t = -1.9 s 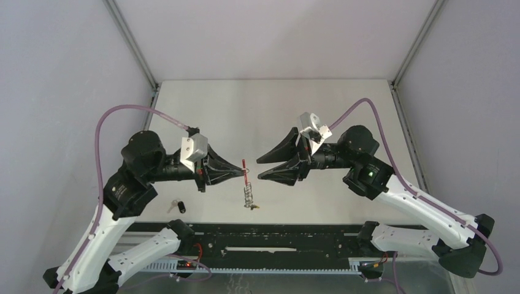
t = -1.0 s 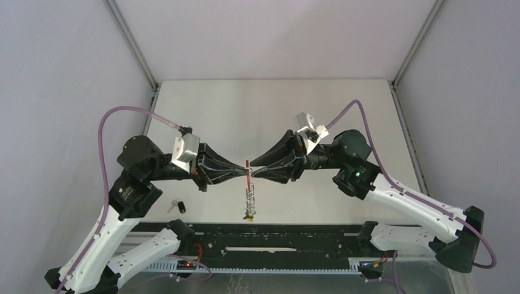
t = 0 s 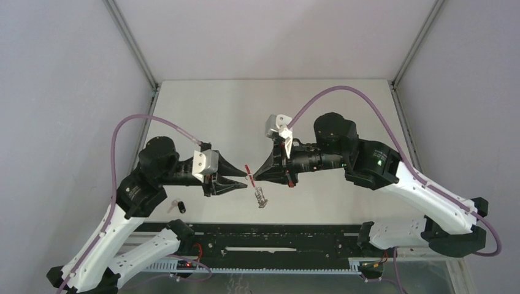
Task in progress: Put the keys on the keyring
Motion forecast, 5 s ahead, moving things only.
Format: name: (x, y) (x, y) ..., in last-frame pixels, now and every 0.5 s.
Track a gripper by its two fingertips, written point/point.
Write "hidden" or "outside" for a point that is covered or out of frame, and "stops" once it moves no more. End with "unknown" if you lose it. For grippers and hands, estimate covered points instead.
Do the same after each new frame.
metal keyring holder with red handle: (256, 186) (256, 196) (255, 192) (254, 192) (250, 195) (265, 196) (259, 194) (255, 196) (257, 191) (258, 185) (259, 180)
yellow-headed key: (264, 203) (258, 213) (257, 211) (252, 216) (250, 221) (282, 226) (274, 215) (272, 218) (270, 214) (269, 209) (268, 206)
robot's right gripper: (254, 177)/(254, 177) (258, 185)/(258, 185) (252, 186)/(252, 186) (255, 176)/(255, 176) (250, 174)/(250, 174) (251, 175)/(251, 171) (256, 177)/(256, 161) (250, 181)/(249, 171) (243, 178)/(243, 176) (248, 173)/(248, 173) (254, 161)/(254, 161)

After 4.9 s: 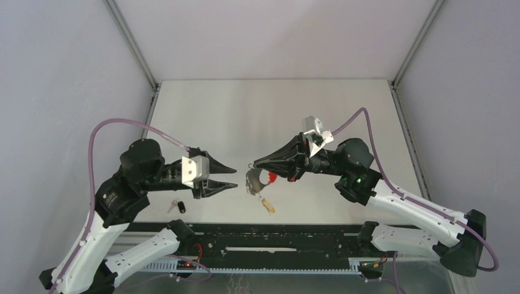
metal keyring holder with red handle: (259, 179) (259, 181) (246, 184) (248, 184) (248, 186) (248, 191) (251, 190) (248, 194) (248, 193) (249, 191) (249, 182)
yellow-headed key: (267, 205) (275, 209) (239, 204) (246, 201) (251, 205) (253, 216) (256, 213) (248, 217) (250, 211) (256, 210) (255, 204)
robot's left gripper: (237, 172)/(238, 183) (241, 165)/(242, 174) (247, 175)/(246, 179) (245, 177)/(245, 179) (245, 172)/(245, 180) (245, 177)/(245, 177) (248, 181)/(248, 181) (247, 182)/(247, 182) (246, 180)/(246, 180) (245, 179)/(245, 179) (241, 176)/(242, 181)
robot's right gripper: (254, 162)/(254, 162) (255, 161)/(255, 161) (248, 165)/(248, 165) (245, 169)/(245, 169) (242, 173)/(242, 173) (243, 174)/(242, 171) (251, 169)/(249, 157) (249, 179)/(247, 172) (247, 183)/(245, 173) (241, 176)/(241, 176) (248, 168)/(248, 168)

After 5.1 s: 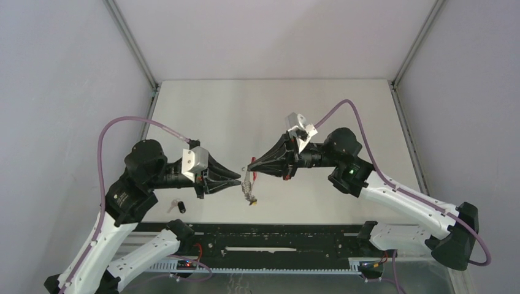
metal keyring holder with red handle: (249, 179) (252, 181) (252, 184) (251, 184) (248, 184) (253, 180) (254, 185) (247, 178) (260, 172) (271, 166) (271, 166)
yellow-headed key: (253, 201) (241, 196) (255, 196) (257, 200) (252, 207) (260, 197) (265, 198) (239, 189) (246, 175) (253, 164) (253, 164)
robot's left gripper: (241, 177)/(241, 180) (242, 173)/(242, 177) (241, 179)/(240, 185) (242, 170)/(241, 174) (243, 177)/(243, 182) (244, 173)/(244, 178) (246, 169)/(245, 177) (223, 149)/(238, 170) (172, 144)/(195, 152) (175, 148)/(197, 153) (180, 150)/(201, 151)
robot's right gripper: (248, 167)/(248, 167) (248, 165)/(248, 165) (249, 168)/(249, 168) (251, 168)/(251, 168) (247, 167)/(247, 167) (246, 168)/(246, 168) (242, 168)/(242, 168) (256, 166)/(256, 166) (271, 154)/(271, 154) (277, 150)/(294, 141) (348, 140)/(370, 146)

